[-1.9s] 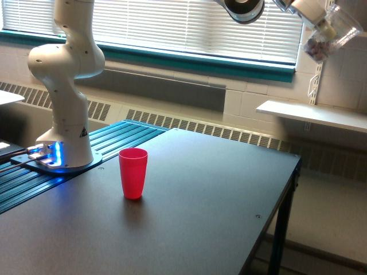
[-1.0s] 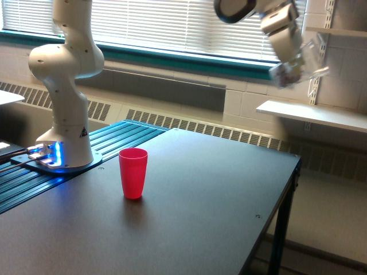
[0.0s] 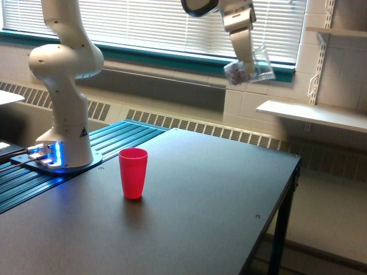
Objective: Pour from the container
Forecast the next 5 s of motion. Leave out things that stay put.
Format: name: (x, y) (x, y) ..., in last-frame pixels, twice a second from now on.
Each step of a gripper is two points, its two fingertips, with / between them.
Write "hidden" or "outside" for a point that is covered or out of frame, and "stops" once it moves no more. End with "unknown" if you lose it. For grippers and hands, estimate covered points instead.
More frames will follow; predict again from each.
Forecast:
clear plastic cup: (250, 67) (221, 78) (191, 90) (157, 100) (124, 108) (102, 128) (79, 150) (57, 149) (36, 149) (37, 139) (50, 133)
small brown and pink pieces: (237, 73) (207, 85) (178, 96) (144, 106) (111, 114) (89, 134) (66, 155) (43, 154) (20, 153) (22, 145) (36, 141)
gripper: (250, 70)/(250, 70) (227, 82)/(227, 82) (193, 96)/(193, 95) (159, 103)/(160, 101) (120, 111)/(122, 109) (102, 127)/(104, 125) (78, 157)/(80, 155) (53, 149)/(55, 147) (31, 152)/(34, 151) (36, 140)/(37, 139) (53, 134)/(53, 134)

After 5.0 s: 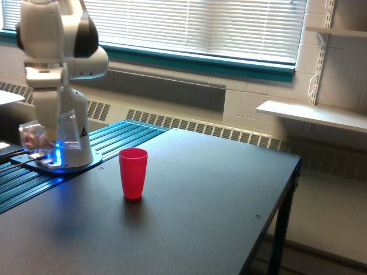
clear plastic cup: (50, 133) (81, 137) (95, 128) (113, 125) (131, 122) (138, 122) (136, 123) (134, 127) (129, 130) (129, 131) (133, 128)
small brown and pink pieces: (36, 141) (69, 145) (84, 136) (104, 133) (123, 130) (130, 129) (129, 131) (127, 135) (123, 138) (125, 139) (131, 140)
gripper: (53, 134)/(53, 134) (83, 139)/(82, 138) (97, 130)/(95, 129) (111, 125)/(108, 125) (135, 123)/(132, 122) (142, 119)/(140, 118) (138, 124)/(135, 123) (135, 128)/(132, 128) (127, 134)/(124, 134) (129, 133)/(126, 134) (135, 131)/(132, 132)

